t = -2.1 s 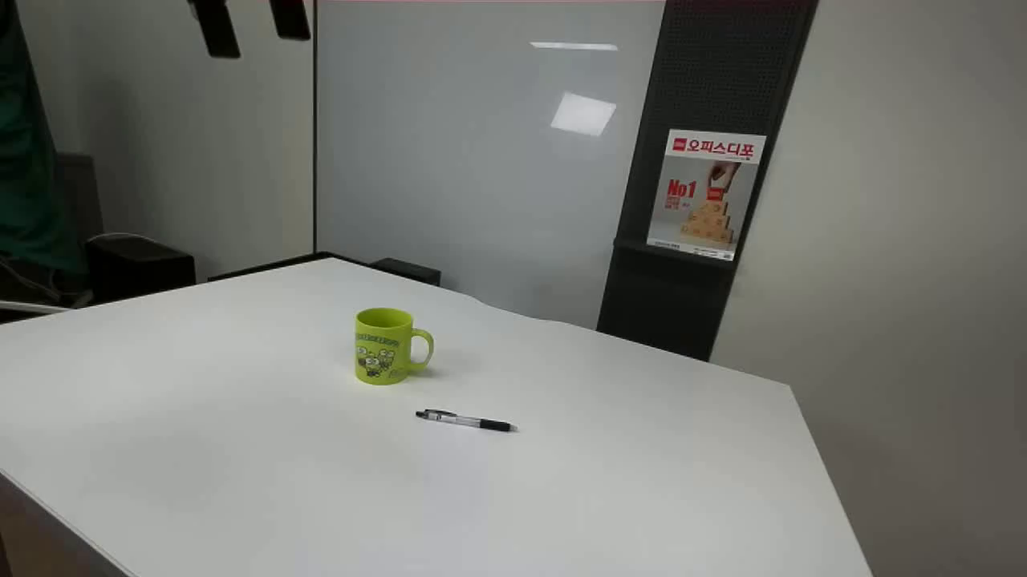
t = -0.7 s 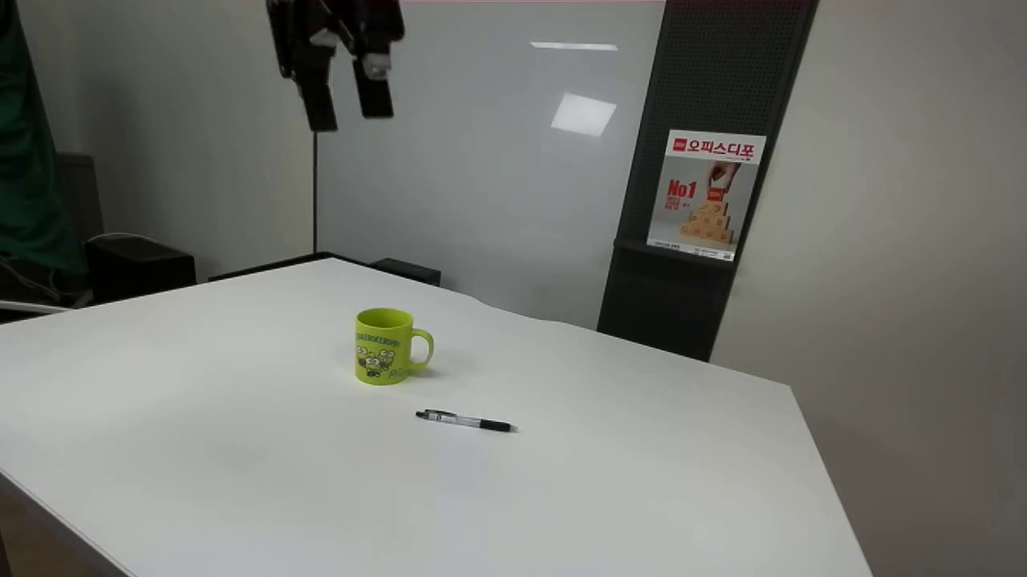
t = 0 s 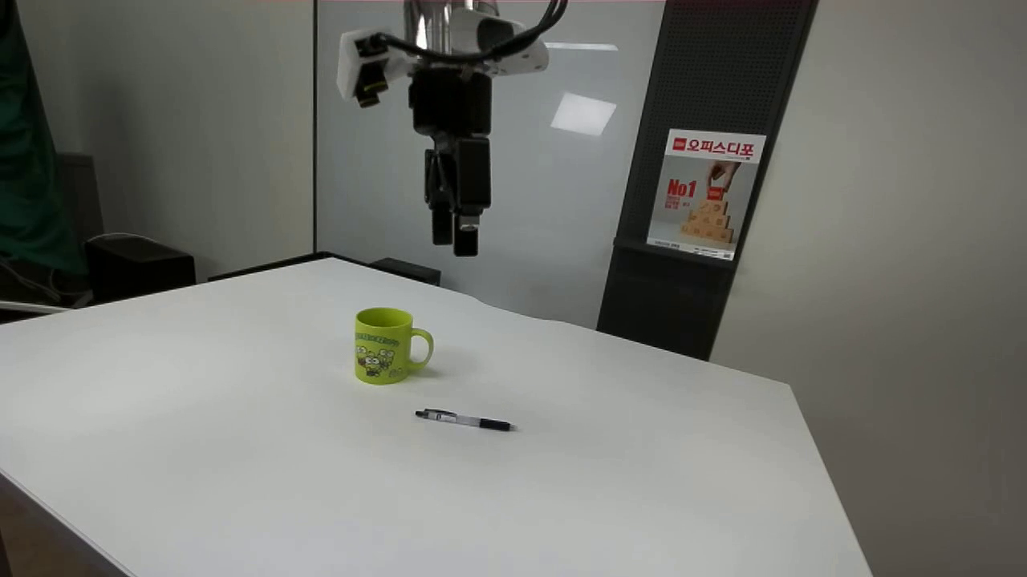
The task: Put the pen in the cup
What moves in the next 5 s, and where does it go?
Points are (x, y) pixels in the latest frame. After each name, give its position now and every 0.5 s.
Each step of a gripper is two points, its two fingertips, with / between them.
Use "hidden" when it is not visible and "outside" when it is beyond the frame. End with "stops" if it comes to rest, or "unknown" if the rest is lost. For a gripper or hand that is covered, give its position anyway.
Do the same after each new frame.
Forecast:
black robot gripper: (443, 244)/(465, 255) (441, 247)/(456, 262) (453, 291)/(447, 312) (465, 339)/(438, 365) (472, 374)/(432, 406) (466, 378)/(433, 414) (461, 384)/(434, 425) (461, 406)/(439, 441) (462, 421)/(451, 438) (468, 423)/(461, 434) (482, 414)/(468, 438)

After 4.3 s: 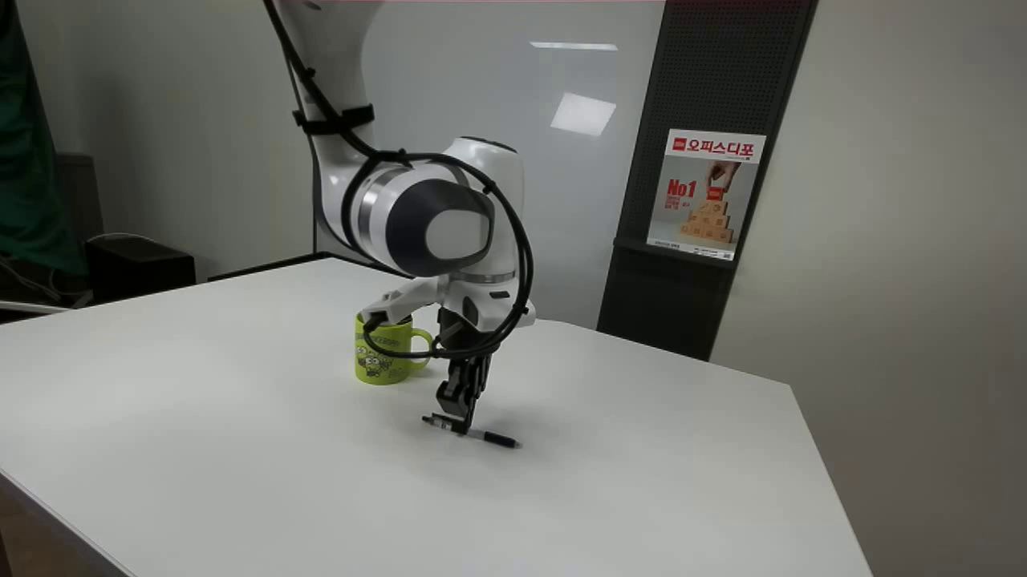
black and white pen: (472, 431) (475, 429) (479, 428) (481, 426) (481, 426) (474, 407) (452, 350) (429, 292) (383, 253) (339, 249) (338, 254)
black robot gripper: (464, 426)/(459, 433) (478, 417)/(466, 437) (491, 408)/(472, 441) (501, 407)/(477, 450) (501, 422)/(484, 452) (492, 412)/(484, 428) (473, 355)/(466, 366) (453, 299)/(449, 305) (408, 261)/(405, 264) (363, 261)/(359, 264) (360, 267)/(355, 270)

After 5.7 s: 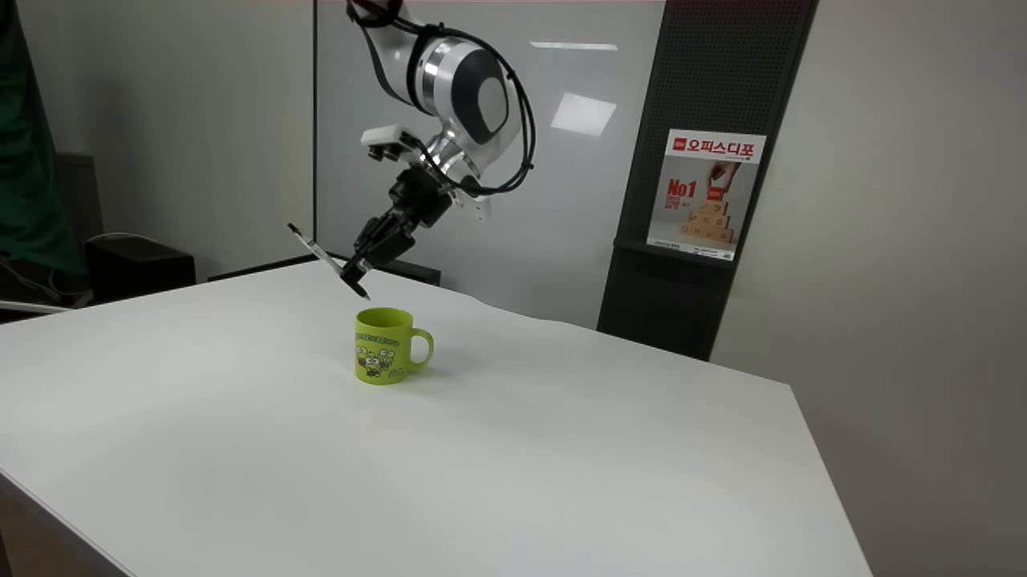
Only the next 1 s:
black and white pen: (329, 261) (338, 272) (349, 277)
black robot gripper: (351, 276)/(347, 279) (357, 286)/(353, 289) (367, 291)/(362, 294)

